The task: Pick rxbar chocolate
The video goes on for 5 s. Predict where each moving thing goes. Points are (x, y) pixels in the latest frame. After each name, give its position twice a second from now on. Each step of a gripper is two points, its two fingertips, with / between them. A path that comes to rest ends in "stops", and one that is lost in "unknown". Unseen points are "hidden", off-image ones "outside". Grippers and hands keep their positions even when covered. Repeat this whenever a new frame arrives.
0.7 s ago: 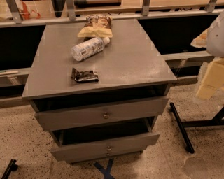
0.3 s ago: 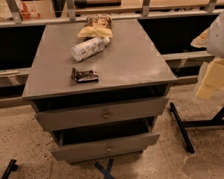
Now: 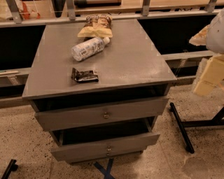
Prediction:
robot gripper: (194, 98)/(190, 42) (175, 92)/(175, 41) (160, 92)/(162, 44) (147, 95)/(152, 48) (135, 98)/(141, 52) (129, 95)/(136, 53) (122, 89)/(129, 51) (115, 86)/(121, 50) (106, 83)/(111, 49) (99, 83)/(103, 50) (95, 85)/(99, 53)

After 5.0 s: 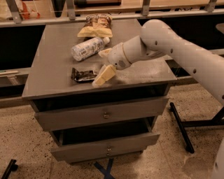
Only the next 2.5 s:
black chocolate RXBAR: (85, 76) (85, 76) (85, 76) (84, 71) (85, 62) (85, 56)
robot gripper: (95, 85)/(99, 53) (92, 86)/(96, 57) (89, 85)/(90, 65) (86, 76)/(88, 63) (86, 67)/(88, 56) (87, 62)/(88, 50)

